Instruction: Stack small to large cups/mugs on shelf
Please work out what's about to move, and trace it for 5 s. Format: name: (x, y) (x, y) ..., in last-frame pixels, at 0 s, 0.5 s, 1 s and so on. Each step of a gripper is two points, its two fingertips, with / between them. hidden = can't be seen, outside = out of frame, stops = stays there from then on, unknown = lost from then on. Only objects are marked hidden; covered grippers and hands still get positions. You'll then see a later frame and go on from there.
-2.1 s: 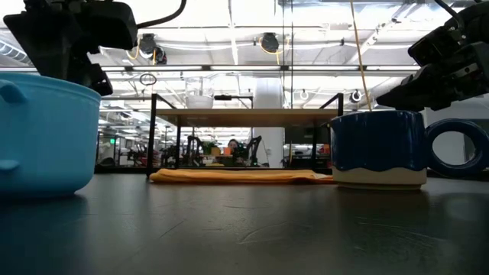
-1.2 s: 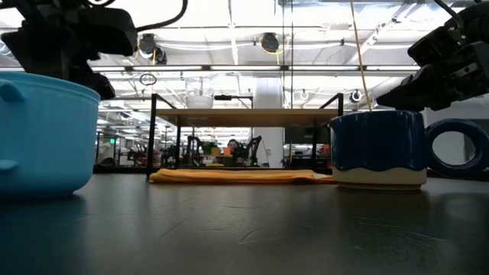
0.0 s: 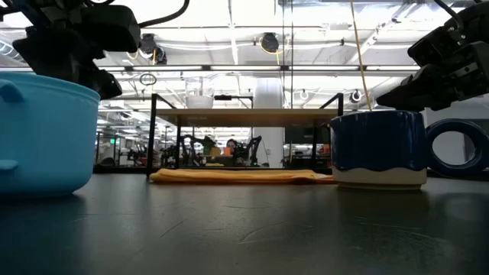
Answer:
light blue plastic mug: (31, 134) (32, 128) (63, 86) (102, 46) (119, 44) (134, 57) (136, 48) (148, 70) (159, 62) (173, 42) (198, 32)
left gripper: (69, 116)/(83, 119) (73, 113)/(79, 115) (87, 75)/(92, 76) (105, 42)/(109, 43) (116, 43)/(119, 44) (126, 57)/(129, 58) (126, 50)/(129, 51) (137, 70)/(140, 72) (149, 63)/(152, 65) (163, 46)/(165, 47) (188, 36)/(191, 38)

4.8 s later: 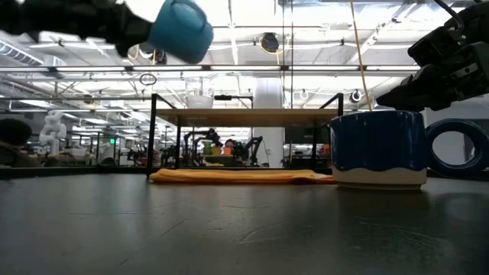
light blue plastic mug: (181, 31) (223, 35) (231, 31) (238, 38) (241, 45) (246, 45) (243, 52) (241, 61) (237, 69) (238, 77) (238, 86)
left gripper: (171, 35)/(173, 37) (214, 37)/(216, 39) (224, 34)/(226, 36) (232, 39)/(231, 41) (235, 44)/(233, 46) (241, 43)/(238, 45) (237, 50)/(234, 52) (234, 59)/(231, 61) (231, 65)/(228, 66) (235, 73)/(231, 74) (235, 81)/(232, 82)

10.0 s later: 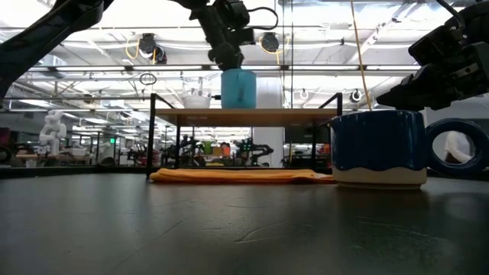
left gripper: (233, 79)/(238, 82) (232, 79)/(239, 82) (225, 82)/(236, 87) (228, 80)/(240, 84) (232, 74)/(244, 79) (235, 67)/(248, 73) (231, 68)/(243, 73) (228, 69)/(238, 73) stops

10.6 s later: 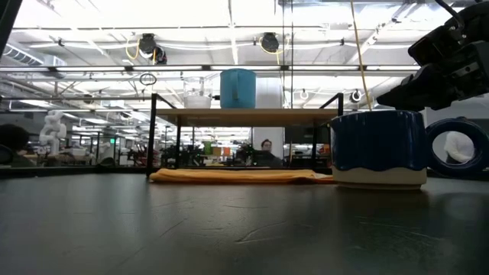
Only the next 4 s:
left gripper: outside outside outside outside outside outside (140, 41)/(138, 44) (138, 66)/(137, 69) (135, 78)/(134, 80)

